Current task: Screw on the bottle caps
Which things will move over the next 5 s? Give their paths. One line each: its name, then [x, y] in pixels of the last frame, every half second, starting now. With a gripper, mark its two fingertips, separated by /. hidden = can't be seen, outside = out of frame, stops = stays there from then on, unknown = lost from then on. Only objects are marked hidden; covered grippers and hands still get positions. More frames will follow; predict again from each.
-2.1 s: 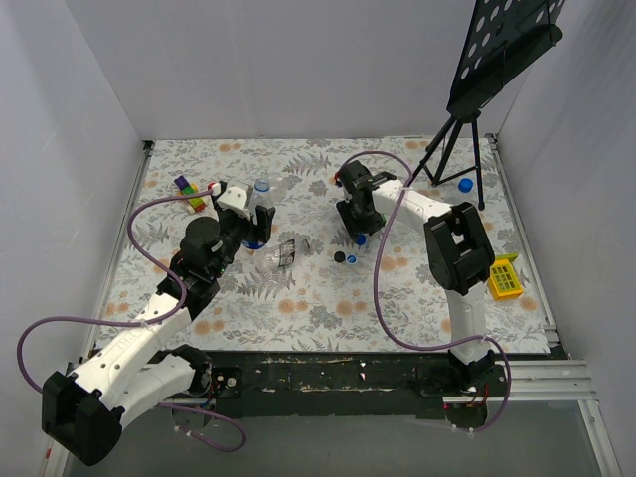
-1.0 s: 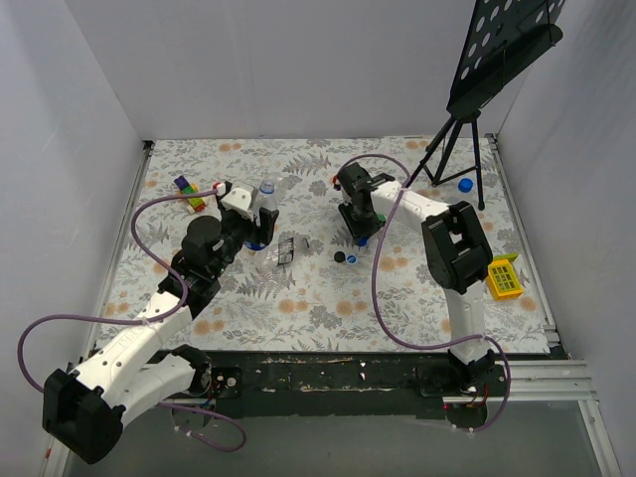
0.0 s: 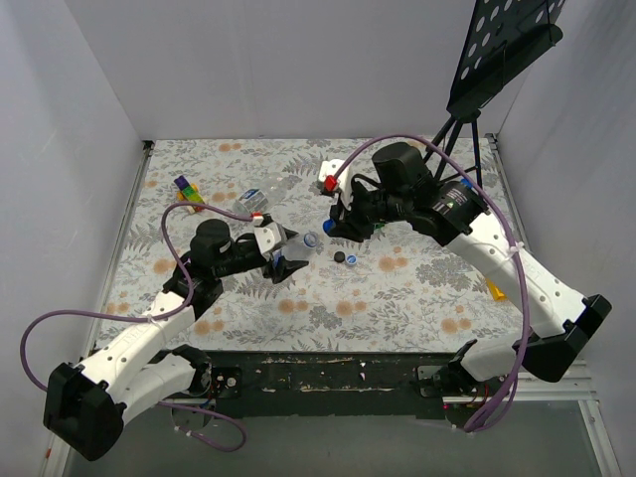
clear bottle with blue label: [291, 254] [294, 260] [295, 265] [296, 273] [294, 271] [293, 265] [293, 261] [295, 257] [297, 264] [300, 275] [299, 273]
blue bottle cap: [329, 227] [323, 233] [319, 246] [318, 258] [316, 252] [313, 242] [311, 238] [309, 237] [310, 241] stops
robot's left gripper: [300, 237]/[309, 261] [306, 245]/[312, 270] [308, 249]/[313, 275] [309, 257]/[312, 281] [308, 263]/[310, 286] [303, 245]/[309, 268] [300, 238]/[310, 259] [301, 236]/[312, 256] [295, 237]/[309, 255] [308, 251]/[314, 271] [314, 247]/[311, 267]
robot's right gripper: [327, 231]/[330, 220] [322, 243]/[322, 231] [320, 254]/[318, 242] [320, 262]/[317, 250] [319, 266]/[315, 255] [314, 249]/[311, 238] [309, 241]/[308, 230] [309, 237]/[312, 228] [303, 236]/[309, 229] [311, 252]/[312, 242] [315, 250]/[311, 238]

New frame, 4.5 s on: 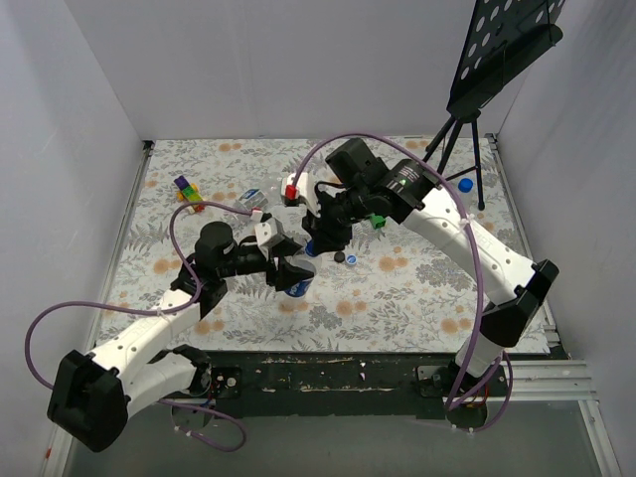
clear bottle with blue label: [300, 275] [298, 273] [291, 278] [292, 274] [291, 264] [290, 258] [290, 248] [285, 239] [284, 238] [287, 242] [292, 249]
blue bottle cap: [312, 247] [314, 243] [313, 255] [312, 255] [307, 247] hidden hidden hidden [365, 287] stops
robot's left gripper: [308, 251]/[314, 272] [314, 247]/[311, 266] [309, 256]/[307, 275] [302, 256]/[305, 278] [299, 240]/[310, 262] [298, 242]/[312, 260] [297, 229]/[314, 246] [287, 212]/[307, 227] [284, 211]/[304, 226] [288, 214]/[307, 230] [306, 225]/[320, 245]
robot's right gripper: [311, 253]/[311, 242] [315, 250]/[312, 238] [316, 262]/[311, 250] [310, 266]/[307, 254] [304, 249]/[310, 240] [298, 247]/[307, 241] [309, 231]/[318, 225] [356, 262]/[365, 258] [360, 286]/[368, 282] [343, 271]/[363, 260] [326, 244]/[340, 225]

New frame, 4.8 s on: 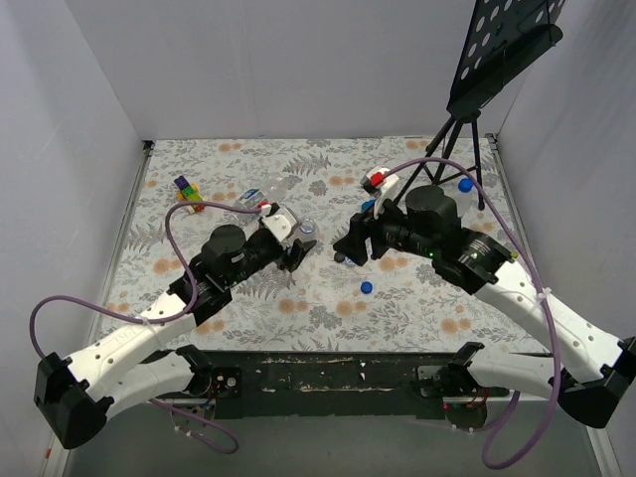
clear bottle with blue label: [291, 247] [294, 251] [298, 254] [301, 257] [302, 256] [302, 254] [297, 249] [283, 244] [268, 234] stops
robot's left gripper: [300, 221]/[316, 240] [311, 232]/[324, 252] [313, 233]/[325, 254] [312, 234]/[325, 255] [311, 229]/[326, 254] [310, 228]/[325, 253] [308, 228]/[322, 249] [291, 216]/[310, 232] [263, 202]/[285, 213] stops
robot's right gripper: [333, 245]/[350, 228] [313, 247]/[325, 226] [310, 239]/[318, 227] [312, 237]/[318, 229] [314, 233]/[320, 226] [313, 233]/[319, 226] [315, 237]/[328, 224] [335, 246]/[363, 233] [351, 286]/[373, 273] [362, 293]/[378, 285] [362, 293]/[375, 286]

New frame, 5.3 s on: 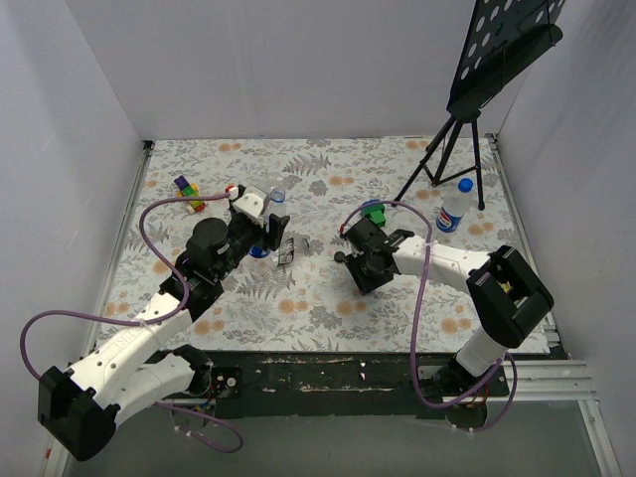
clear bottle with blue label: [266, 231] [267, 231] [270, 233] [272, 235] [273, 236] [273, 236] [277, 239] [288, 254] [297, 273] [297, 277] [294, 282]
blue bottle cap: hidden [366, 288] [366, 288] hidden hidden [367, 290] [367, 290] hidden [343, 246] [331, 254] [323, 258]
robot's left gripper: [266, 203]/[287, 215] [267, 203]/[288, 215] [272, 205]/[292, 219] [277, 208]/[296, 223] [278, 208]/[297, 223] [279, 209]/[298, 224] [283, 211]/[301, 227] [308, 233]/[317, 255] [319, 257]/[321, 280] [320, 261]/[320, 284] [319, 265]/[318, 287]
robot's right gripper: [362, 292]/[374, 286] [363, 291]/[372, 286] [363, 290]/[371, 286] [363, 292]/[374, 286] [361, 293]/[374, 285] [362, 292]/[373, 285] [363, 290]/[370, 285] [349, 255]/[355, 248] [343, 251]/[345, 240] [332, 260]/[331, 248] [327, 264]/[324, 252]

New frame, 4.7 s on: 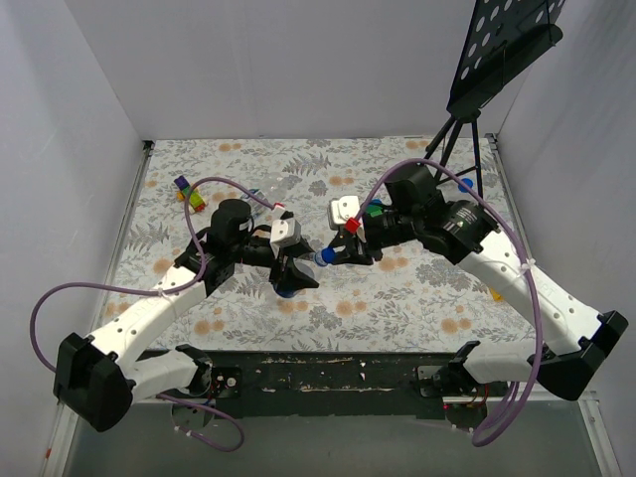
clear bottle with blue label: [297, 277] [293, 283] [291, 284] [290, 283] [293, 273] [299, 266] [306, 260] [308, 252] [310, 258] [313, 271] [315, 271]
blue bottle cap: [327, 255] [322, 259] [323, 259] [323, 257] [318, 250] [320, 242] [327, 235] [325, 226] [323, 230] [327, 241] [329, 241]
robot's left gripper: [320, 261]/[320, 284] [319, 267]/[316, 288] [319, 267]/[316, 287] [319, 268]/[316, 287] [312, 255]/[315, 278] [313, 243]/[324, 265] [315, 232]/[335, 249] [316, 230]/[338, 244] [307, 230]/[322, 247] [331, 249]/[333, 271] [333, 248]/[334, 271]
robot's right gripper: [330, 261]/[328, 249] [326, 265]/[322, 253] [326, 262]/[322, 251] [326, 263]/[322, 252] [318, 256]/[317, 245] [321, 247]/[324, 237] [326, 236]/[333, 229] [330, 235]/[341, 225] [339, 225]/[348, 203] [330, 242]/[328, 216] [329, 245]/[326, 226]

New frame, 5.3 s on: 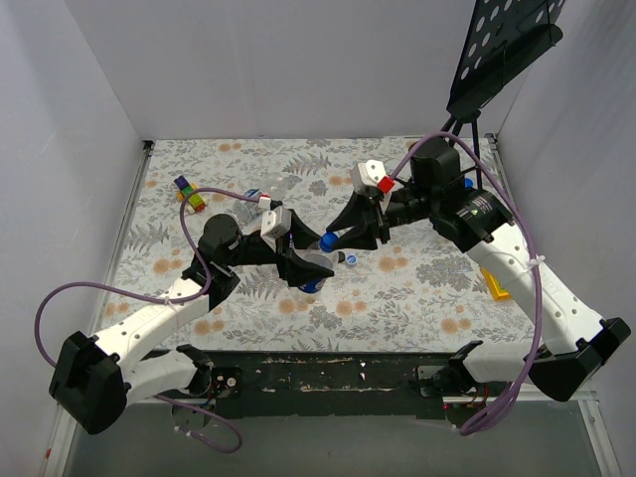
clear bottle with blue label: [315, 270] [316, 260] [317, 261] [318, 262] [319, 263] [319, 254] [323, 245] [314, 243] [318, 259] [324, 266] [324, 266]
blue bottle cap: [329, 241] [328, 229] [328, 229] [329, 229] [329, 230] [328, 220] [334, 217] [321, 213] [323, 226] [333, 235] [333, 235]
robot's left gripper: [333, 247]/[334, 270] [330, 234]/[336, 256] [331, 219]/[347, 239] [330, 219]/[347, 237] [328, 233]/[341, 251] [326, 224]/[340, 242] [326, 216]/[345, 233] [313, 213]/[332, 229] [331, 235]/[339, 256] [339, 241]/[343, 263] [339, 241]/[343, 263]
robot's right gripper: [329, 244]/[326, 231] [327, 232]/[326, 220] [332, 219]/[335, 209] [333, 219]/[338, 210] [328, 231]/[331, 221] [326, 223]/[330, 214] [332, 217]/[339, 210] [333, 235]/[343, 215] [334, 241]/[332, 216] [332, 242]/[328, 220] [330, 237]/[328, 225]

